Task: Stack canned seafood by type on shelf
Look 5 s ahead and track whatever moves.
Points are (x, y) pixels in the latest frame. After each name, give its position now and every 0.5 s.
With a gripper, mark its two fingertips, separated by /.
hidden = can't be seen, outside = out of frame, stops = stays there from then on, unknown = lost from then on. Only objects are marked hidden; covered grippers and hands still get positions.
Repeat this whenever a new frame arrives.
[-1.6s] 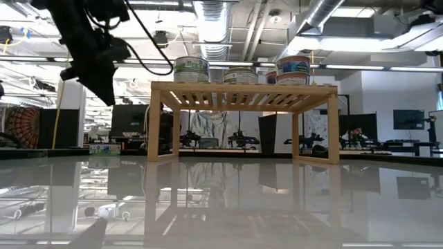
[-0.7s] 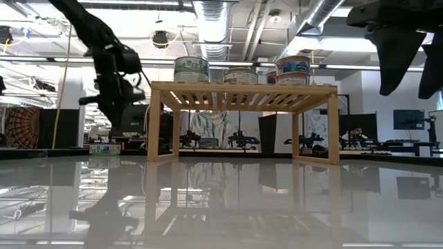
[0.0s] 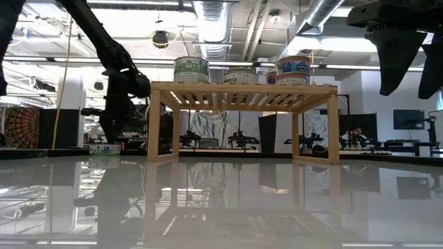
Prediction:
green tuna can: (105, 149) (98, 150) (92, 150) (74, 151) (63, 154) (96, 157) (134, 159) (159, 160) stops
left gripper: (112, 143)/(109, 143) (106, 143)/(103, 143) (100, 144)/(97, 144) (83, 144)/(78, 144) (71, 144)/(65, 144) (108, 144)/(102, 145) (146, 120)/(139, 122) (151, 62)/(145, 65) (139, 75)/(134, 78) (123, 106)/(117, 110) (109, 131)/(104, 135)
right gripper: (383, 95)/(423, 98) (401, 92)/(431, 95) (419, 88)/(438, 92) (432, 86)/(442, 90) (438, 84)/(442, 89) (437, 79)/(442, 85) (410, 67)/(431, 81) (361, 50)/(401, 79) (297, 73)/(337, 103) (229, 106)/(264, 134) (176, 134)/(204, 158)

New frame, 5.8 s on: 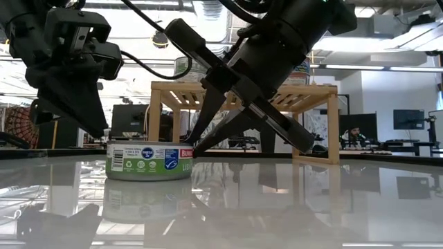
green tuna can: (150, 160) (148, 161) (148, 156) (151, 137) (150, 139) (148, 140) (145, 138) (143, 136) (174, 102) (227, 47) (268, 11)
left gripper: (107, 130)/(101, 138) (110, 124)/(93, 150) (123, 122)/(94, 161) (142, 97)/(109, 151) (149, 106)/(116, 165) (147, 113)/(120, 157) (150, 116)/(124, 157) (153, 119)/(127, 156) (183, 83)/(163, 122) (230, 22)/(222, 65) (270, 2)/(266, 22)
right gripper: (186, 143)/(193, 155) (186, 143)/(193, 155) (189, 144)/(195, 155) (192, 149)/(194, 160) (190, 148)/(194, 160) (189, 146)/(195, 158) (187, 144)/(194, 154) (184, 141)/(193, 151) (266, 130)/(276, 136) (404, 112)/(415, 115) outside

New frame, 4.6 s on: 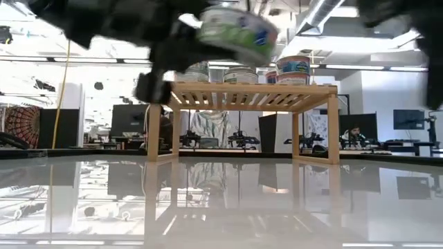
green tuna can: (237, 36) (276, 4) (264, 23) (251, 41) (249, 53) (248, 59) (245, 63) (241, 66) stops
left gripper: (239, 10)/(234, 54) (278, 0)/(274, 15) (265, 16)/(260, 32) (252, 33)/(246, 49) (251, 40)/(238, 53) (249, 43)/(233, 54) (244, 44)/(228, 56) (238, 45)/(224, 59) (218, 45)/(206, 56) (187, 44)/(179, 51) (156, 43)/(152, 45)
right gripper: (431, 108)/(442, 111) outside outside (386, 115)/(392, 127) (385, 114)/(392, 126) (386, 112)/(393, 125) (389, 110)/(396, 124) (391, 108)/(398, 122) (401, 114)/(408, 126) (416, 126)/(423, 134) (431, 137)/(438, 142)

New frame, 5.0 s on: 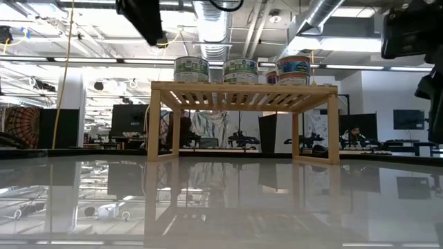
left gripper: (156, 43)/(152, 45) (144, 58)/(141, 60) (133, 74)/(130, 76) (121, 66)/(119, 69) (114, 53)/(113, 57) (118, 59)/(116, 63) stops
right gripper: (431, 137)/(438, 142) (386, 122)/(393, 130) (342, 107)/(347, 119) (312, 105)/(318, 117) (299, 103)/(306, 114) (313, 101)/(318, 109) (341, 90)/(343, 95) (353, 80)/(356, 83) (356, 70)/(359, 73) (366, 89)/(369, 93) (366, 89)/(369, 93)

